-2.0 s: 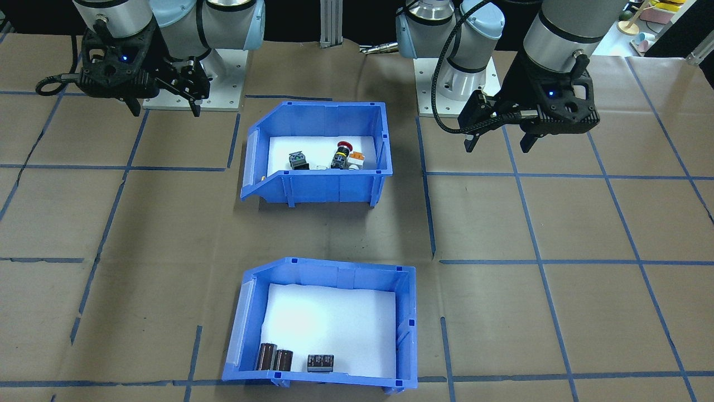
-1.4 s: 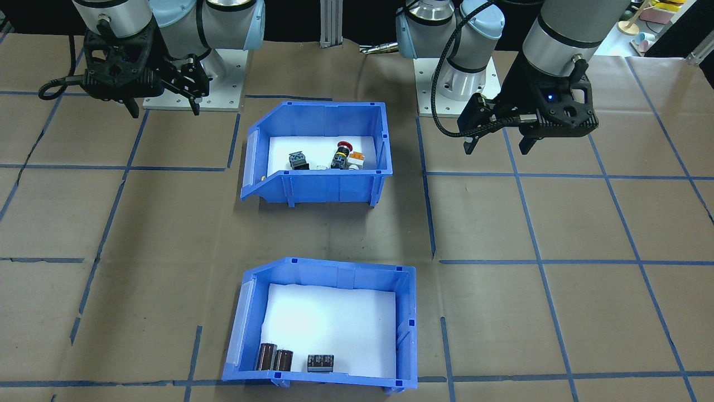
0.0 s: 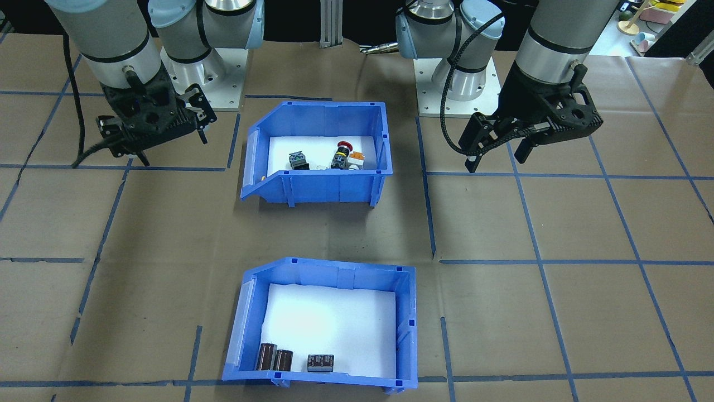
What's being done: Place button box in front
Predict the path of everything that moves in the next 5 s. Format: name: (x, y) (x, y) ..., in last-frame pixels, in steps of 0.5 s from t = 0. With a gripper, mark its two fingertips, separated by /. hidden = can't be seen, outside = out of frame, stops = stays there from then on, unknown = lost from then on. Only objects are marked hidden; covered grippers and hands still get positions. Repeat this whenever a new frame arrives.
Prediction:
blue bin with push buttons: (318, 154) (318, 154) (318, 154) (318, 154) (318, 154) (318, 154) (318, 155) (319, 157) (321, 161) (332, 203) (343, 244)
blue bin with black capacitors: (322, 324) (322, 324) (322, 324) (322, 324) (322, 324) (322, 324) (309, 325) (269, 330) (228, 332) (180, 300) (132, 269)
robot's left gripper: (518, 160)/(472, 168) (482, 126)/(454, 147) (411, 91)/(402, 118) (361, 72)/(364, 101) (338, 85)/(342, 113) (333, 101)/(335, 126) (337, 123)/(337, 125) (326, 122)/(326, 122) (333, 126)/(333, 126) (360, 151)/(360, 151) (372, 191)/(372, 191)
robot's right gripper: (202, 140)/(149, 160) (237, 176)/(201, 215) (298, 193)/(279, 236) (343, 211)/(336, 254) (352, 231)/(347, 274) (355, 250)/(352, 283) (351, 268)/(351, 272) (334, 274)/(333, 277) (245, 275)/(245, 276) (144, 258)/(144, 259) (88, 214)/(87, 215)

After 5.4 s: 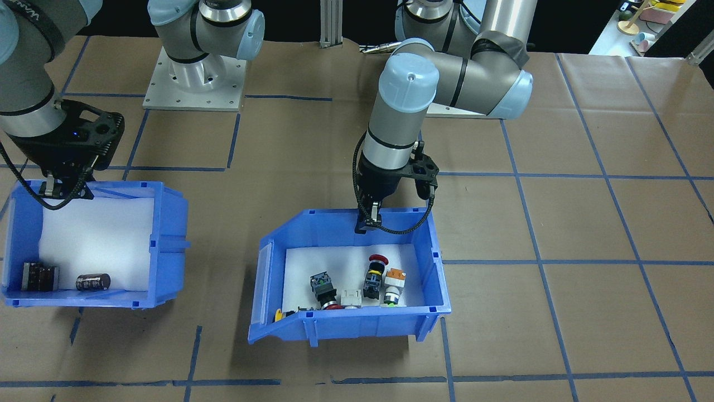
blue bin with push buttons: (351, 276) (326, 291) (308, 304) (309, 311) (310, 316) stops
blue bin with black capacitors: (95, 245) (95, 240) (95, 237) (95, 237) (96, 236) (107, 223) (119, 210) (149, 190) (187, 177) (230, 169) (257, 168)
robot's left gripper: (360, 229)/(360, 229) (330, 254)/(330, 254) (325, 259)/(325, 259) (323, 266)/(323, 266) (324, 250)/(324, 283) (336, 240)/(336, 278) (386, 174)/(377, 213) (459, 125)/(424, 150) (495, 117)/(442, 115) (500, 120)/(445, 114) (501, 130)/(447, 117)
robot's right gripper: (92, 194)/(91, 195) (91, 185)/(90, 186) (91, 185)/(90, 186) (91, 185)/(91, 186) (92, 185)/(92, 186) (97, 183)/(96, 184) (115, 162)/(114, 163) (142, 143)/(141, 145) (196, 132)/(195, 133) (239, 123)/(239, 125) (277, 126)/(277, 127)

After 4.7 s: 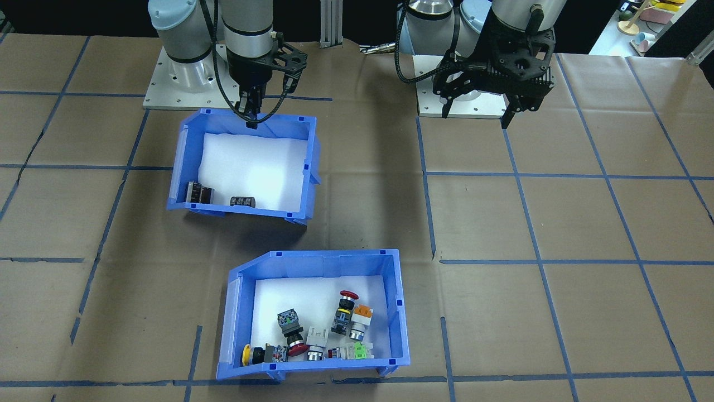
blue bin with black capacitors: (245, 166) (263, 168) (281, 170) (287, 173) (289, 175) stops
robot's left gripper: (501, 124)/(447, 115) (499, 131)/(446, 120) (494, 137)/(442, 130) (495, 147)/(443, 141) (503, 142)/(452, 138) (518, 140)/(465, 138) (508, 142)/(456, 137) stops
robot's right gripper: (253, 124)/(252, 125) (289, 126)/(289, 127) (298, 129)/(298, 130) (303, 134)/(303, 135) (303, 133)/(302, 139) (306, 115)/(303, 142) (309, 112)/(305, 139) (286, 102)/(273, 129) (242, 118)/(203, 141) (211, 115)/(156, 126) (201, 123)/(146, 121)

